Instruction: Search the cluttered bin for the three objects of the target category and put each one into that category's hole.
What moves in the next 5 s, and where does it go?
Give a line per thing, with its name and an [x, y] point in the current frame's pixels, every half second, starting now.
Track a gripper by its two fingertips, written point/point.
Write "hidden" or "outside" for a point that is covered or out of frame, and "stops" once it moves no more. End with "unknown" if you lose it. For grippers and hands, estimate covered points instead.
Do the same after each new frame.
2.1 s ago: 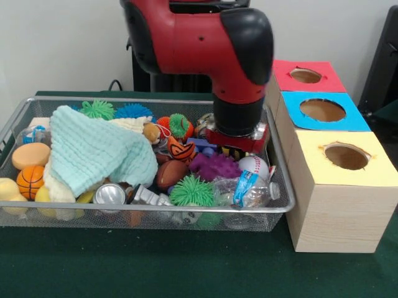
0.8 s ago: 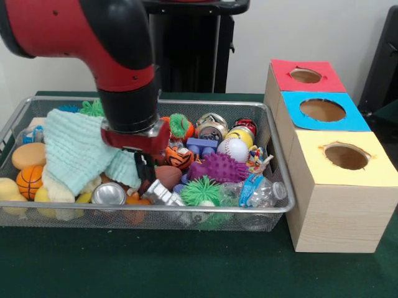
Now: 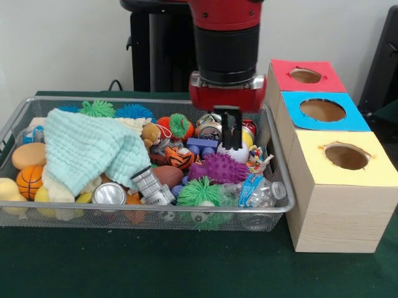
gripper: [235, 148]/[235, 148] [251, 153]/[251, 153] [230, 161]/[230, 161] [223, 169]/[223, 169] [241, 163]/[241, 163] [272, 156]/[272, 156] [265, 156]/[265, 156] [248, 156]/[248, 156] [239, 152]/[239, 152] [228, 146]/[228, 146] [229, 150]/[229, 150]

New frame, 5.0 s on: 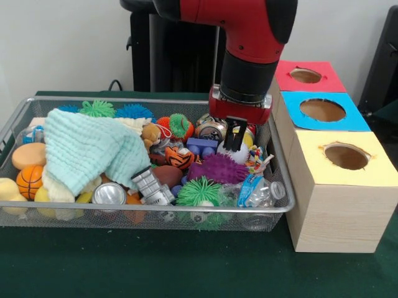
gripper: [228, 149]/[228, 149] [245, 151]/[245, 151] [243, 152]/[243, 152] [235, 153]/[235, 153] [246, 153]/[246, 153] [248, 158]/[248, 158] [247, 162]/[246, 162] [253, 164]/[232, 160] [260, 163]/[238, 156] [255, 163]/[234, 152] [233, 173]/[213, 161]

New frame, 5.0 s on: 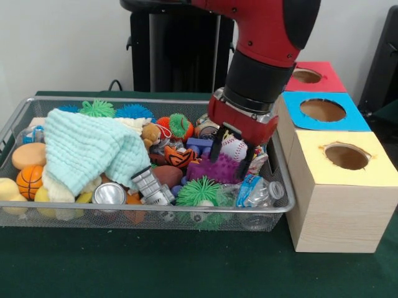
white baseball: [233, 149] [231, 150] [235, 150] [235, 150] [236, 150] [235, 151] [236, 151] [239, 153] [238, 152] [240, 152] [243, 152]
gripper: [237, 172]/[216, 160] [222, 175]/[203, 162] [233, 169]/[214, 157] [233, 166]/[214, 154] [238, 161]/[219, 150] [244, 160]/[225, 149] [245, 162]/[226, 151] [252, 163]/[233, 153] [250, 163]/[231, 152] [248, 165]/[229, 155] [237, 169]/[237, 169]

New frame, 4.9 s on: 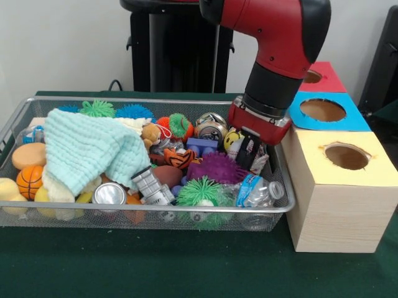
white baseball: [243, 152] [241, 153] [240, 151] [240, 151] [241, 147] [242, 138] [243, 135] [243, 136] [240, 137] [236, 148] [236, 149]
gripper: [239, 167]/[237, 166] [235, 178]/[235, 178] [254, 189]/[234, 182] [256, 190]/[235, 184] [257, 181]/[237, 175] [262, 154]/[240, 148] [268, 151]/[246, 146] [268, 151]/[246, 145] [255, 149]/[234, 143] [231, 131]/[211, 124] [212, 123]/[192, 116]

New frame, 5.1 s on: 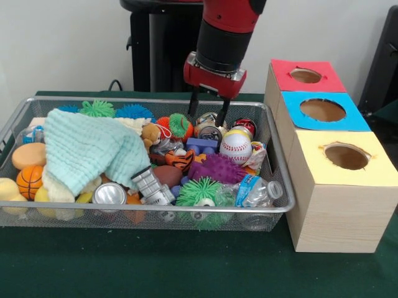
gripper: [212, 123]/[192, 116] [228, 130]/[208, 124] [238, 134]/[219, 128] [233, 136]/[216, 131] [230, 135]/[230, 135] [237, 135]/[237, 135] [242, 130]/[242, 130] [263, 124]/[263, 124] [268, 131]/[268, 131] [215, 132]/[215, 132] [198, 133]/[198, 133]

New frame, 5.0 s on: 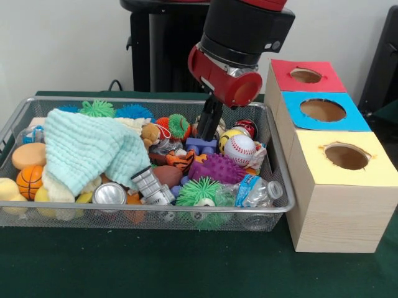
gripper: [200, 134]/[200, 134] [212, 139]/[212, 139] [221, 150]/[221, 150] [241, 157]/[241, 157] [245, 152]/[245, 152] [217, 137]/[217, 137] [208, 129]/[208, 129] [214, 133]/[214, 133] [236, 135]/[236, 135] [229, 142]/[229, 142] [221, 174]/[221, 174]

